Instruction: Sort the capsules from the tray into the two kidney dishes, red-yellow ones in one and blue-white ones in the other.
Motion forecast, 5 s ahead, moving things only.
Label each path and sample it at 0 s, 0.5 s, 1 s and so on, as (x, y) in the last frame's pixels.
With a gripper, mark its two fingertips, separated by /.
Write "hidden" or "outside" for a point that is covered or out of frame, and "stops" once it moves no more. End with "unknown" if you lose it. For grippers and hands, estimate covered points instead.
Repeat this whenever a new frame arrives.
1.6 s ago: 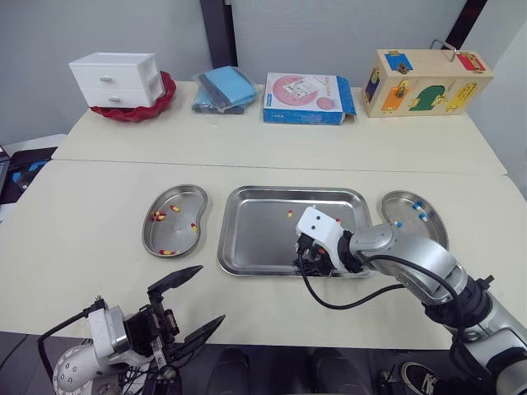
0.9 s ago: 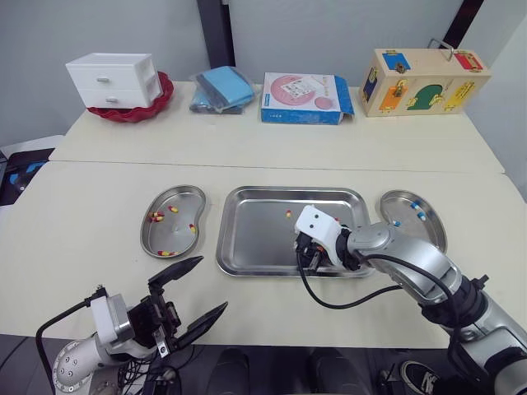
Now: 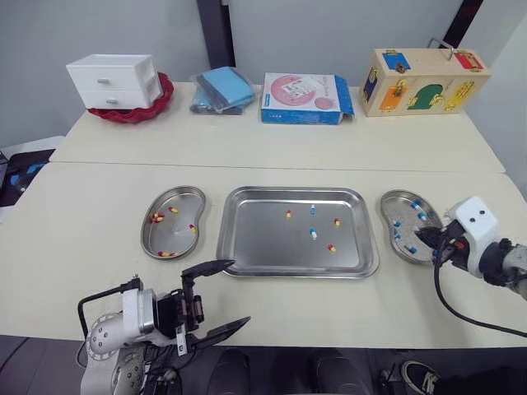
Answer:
blue-white capsule: (417, 231) (421, 232) (414, 235) (408, 239) stops
left gripper: (236, 261)/(251, 317) (239, 251)/(256, 305) (239, 247)/(258, 301) (234, 242)/(255, 293) (186, 242)/(212, 280) (122, 251)/(151, 277) (114, 252)/(141, 280) (200, 203)/(217, 236) (275, 194)/(285, 227) (287, 197)/(295, 227) (291, 206)/(299, 228)
right gripper: (417, 230)/(415, 234) (422, 230)/(419, 234) (429, 225)/(413, 235) (431, 225)/(406, 242) (427, 250)/(409, 279) (422, 282)/(414, 323) (413, 285)/(404, 327) (394, 280)/(375, 321) (394, 275)/(369, 311) (394, 276)/(366, 308) (394, 276)/(363, 307)

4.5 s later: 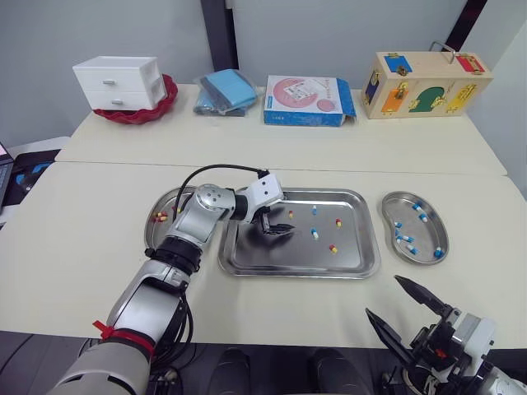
red-yellow capsule: (290, 214) (290, 214) hidden hidden hidden hidden hidden (167, 220) stops
left gripper: (287, 197)/(295, 227) (291, 206)/(299, 228) (292, 213)/(295, 219) (281, 210)/(283, 214) (220, 207)/(222, 210) (197, 204)/(210, 212) (175, 202)/(197, 215) (152, 204)/(182, 223) (131, 227)/(160, 249) (111, 250)/(138, 275) (136, 264)/(159, 298)
right gripper: (394, 276)/(366, 308) (394, 276)/(363, 307) (394, 275)/(364, 306) (386, 280)/(360, 317) (373, 285)/(357, 333) (373, 280)/(359, 327) (373, 276)/(360, 322) (378, 272)/(366, 315) (403, 269)/(392, 309) (429, 267)/(418, 302) (413, 252)/(401, 284)

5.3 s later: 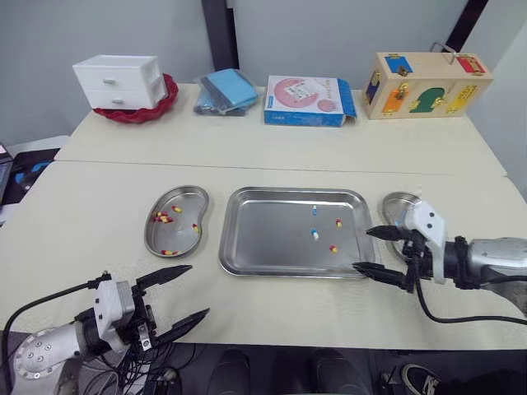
blue-white capsule: (315, 234) (315, 234) (331, 232) (359, 228) (387, 225) (404, 223) (403, 221) (407, 221) (407, 221) (407, 221) hidden
left gripper: (193, 266)/(210, 309) (202, 267)/(224, 311) (210, 267)/(234, 313) (219, 265)/(241, 315) (228, 264)/(248, 316) (236, 259)/(255, 313) (237, 257)/(257, 310) (233, 259)/(254, 311) (226, 263)/(247, 315) (220, 266)/(242, 315) (203, 256)/(232, 294)
right gripper: (366, 232)/(352, 264) (331, 225)/(317, 249) (334, 222)/(322, 239) (361, 222)/(353, 234) (388, 221)/(384, 228) (415, 222)/(406, 228) (440, 219)/(417, 232) (472, 225)/(444, 246) (501, 242)/(479, 267) (458, 218)/(441, 249) (350, 203)/(329, 225)

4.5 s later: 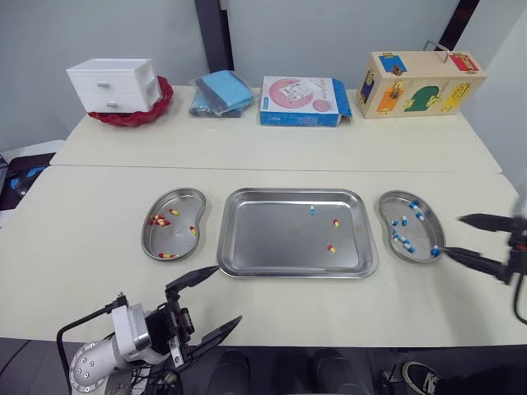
blue-white capsule: (314, 210) (314, 210) (314, 210) (312, 209) (315, 205) (361, 211) (419, 231) (416, 248) stops
left gripper: (220, 266)/(242, 315) (203, 256)/(232, 294) (196, 254)/(228, 287) (194, 254)/(227, 287) (198, 253)/(229, 288) (214, 256)/(239, 300) (231, 261)/(249, 312) (232, 258)/(250, 309) (232, 260)/(250, 310) (219, 268)/(240, 316) (196, 259)/(221, 301)
right gripper: (458, 218)/(441, 249) (350, 203)/(329, 225) (318, 200)/(303, 218) (312, 202)/(305, 214) (317, 203)/(314, 209) (363, 210)/(361, 215) (426, 223)/(419, 229) (437, 221)/(418, 231) (463, 232)/(438, 252) (492, 248)/(472, 274) (479, 255)/(463, 286)

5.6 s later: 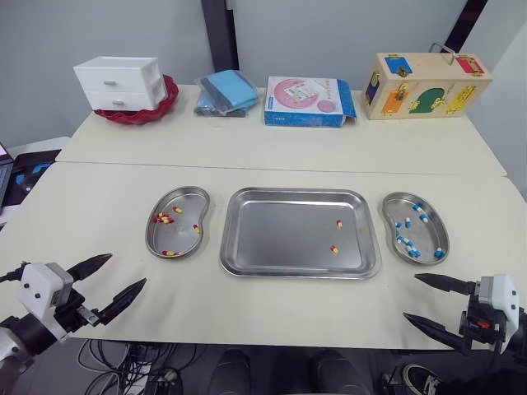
red-yellow capsule: (333, 249) (333, 249) (333, 249) (333, 249) (333, 249) (333, 249) (334, 251) (320, 246) (269, 227) (187, 213) (179, 217)
left gripper: (112, 254)/(147, 278) (126, 254)/(153, 283) (218, 220)/(226, 259) (291, 213)/(291, 251) (325, 219)/(321, 256) (343, 233)/(334, 267) (338, 247)/(335, 256) (321, 243)/(319, 250) (269, 225)/(269, 231) (186, 211)/(189, 216) (176, 213)/(181, 219)
right gripper: (413, 276)/(403, 313) (403, 274)/(389, 310) (396, 277)/(376, 313) (398, 275)/(373, 310) (399, 276)/(371, 309) (400, 281)/(370, 311) (403, 284)/(371, 313) (392, 286)/(363, 322) (378, 280)/(359, 324) (368, 276)/(357, 322) (369, 274)/(357, 318)

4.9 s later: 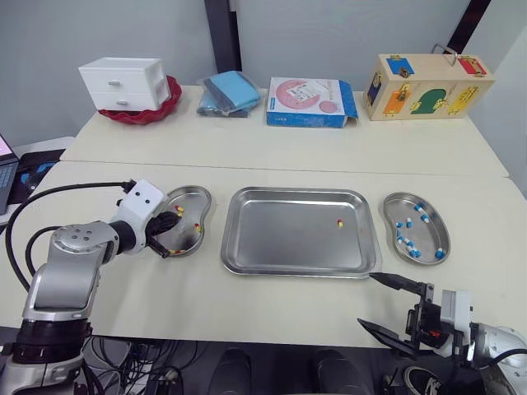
red-yellow capsule: (179, 214) (180, 229) (172, 235) stops
left gripper: (178, 214)/(180, 218) (170, 211)/(183, 221) (165, 206)/(193, 229) (122, 217)/(151, 239) (91, 234)/(122, 256) (127, 223)/(153, 249) (244, 191)/(257, 223) (319, 193)/(327, 227) (339, 207)/(344, 241) (343, 210)/(347, 239) (340, 216)/(343, 230)
right gripper: (369, 274)/(357, 318) (369, 273)/(357, 318) (370, 273)/(357, 317) (399, 276)/(388, 317) (419, 274)/(406, 311) (414, 273)/(397, 308) (387, 271)/(364, 305) (388, 268)/(357, 296) (390, 273)/(358, 298) (394, 274)/(359, 297) (394, 275)/(359, 297)

